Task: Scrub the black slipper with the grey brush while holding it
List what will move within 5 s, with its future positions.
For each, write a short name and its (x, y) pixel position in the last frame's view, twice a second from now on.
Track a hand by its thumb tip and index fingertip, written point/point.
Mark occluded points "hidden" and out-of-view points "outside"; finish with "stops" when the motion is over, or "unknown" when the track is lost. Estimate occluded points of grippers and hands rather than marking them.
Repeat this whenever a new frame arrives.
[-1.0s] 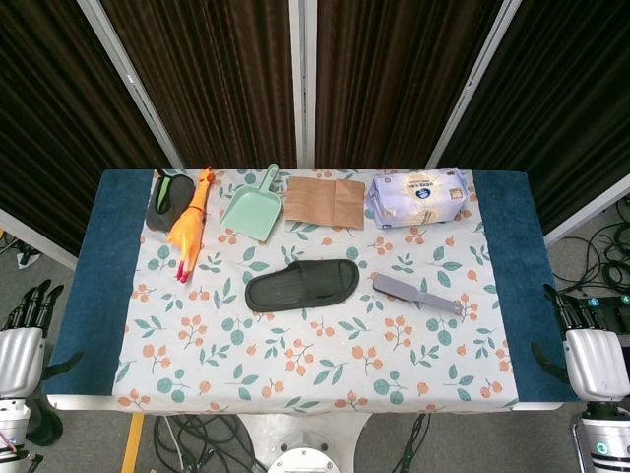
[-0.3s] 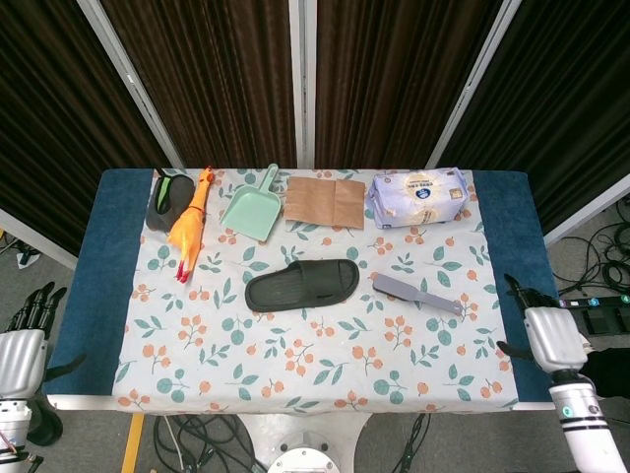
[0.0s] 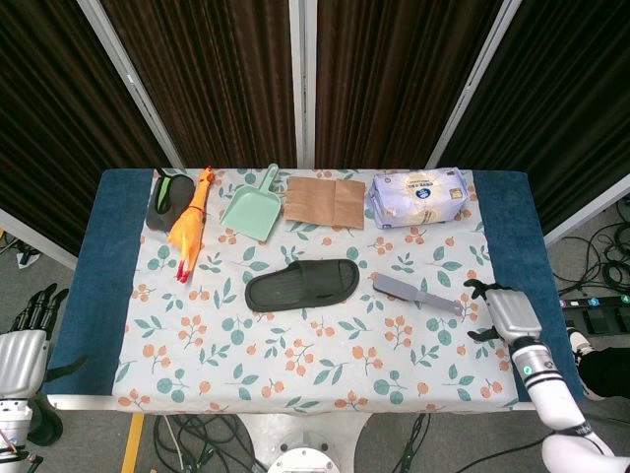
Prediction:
grey brush: (415, 294) (415, 294) (415, 294) (414, 294) (419, 291) (419, 291) (417, 282) (419, 262) (416, 254) (407, 261) (389, 266)
left hand: (87, 356)/(68, 289) (84, 359)/(64, 292) (80, 360)/(59, 293) (75, 362)/(53, 295) (76, 362)/(53, 295) (76, 361)/(53, 295) (78, 356)/(56, 290) (117, 324)/(107, 258) (184, 310)/(190, 246) (251, 316)/(265, 256) (263, 314)/(279, 262)
right hand: (468, 333)/(464, 284) (437, 326)/(434, 293) (424, 323)/(425, 294) (415, 317)/(421, 293) (417, 310)/(422, 291) (421, 304)/(423, 291) (425, 296)/(423, 283) (432, 276)/(428, 262) (431, 267)/(426, 252) (420, 273)/(415, 258) (402, 277)/(397, 263)

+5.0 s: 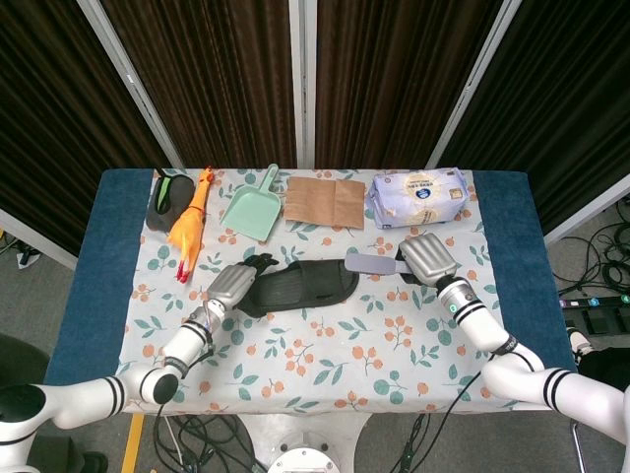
grey brush: (389, 266) (381, 272) (351, 281) (349, 282) (356, 277) (355, 282) (341, 291) (373, 278) (361, 275) (380, 276) (407, 279)
left hand: (263, 314)/(279, 262) (271, 312)/(283, 270) (270, 315)/(285, 274) (269, 316)/(283, 276) (269, 316)/(285, 276) (267, 316)/(282, 276) (268, 316)/(283, 276) (264, 316)/(281, 276) (263, 316)/(280, 275) (267, 314)/(283, 270) (245, 304)/(257, 249)
right hand: (402, 277)/(397, 263) (394, 283)/(388, 269) (364, 291)/(358, 276) (361, 291)/(354, 276) (372, 286)/(363, 270) (369, 289)/(357, 275) (357, 297)/(345, 280) (388, 285)/(376, 269) (374, 283)/(364, 268) (392, 285)/(386, 271) (431, 285)/(426, 265)

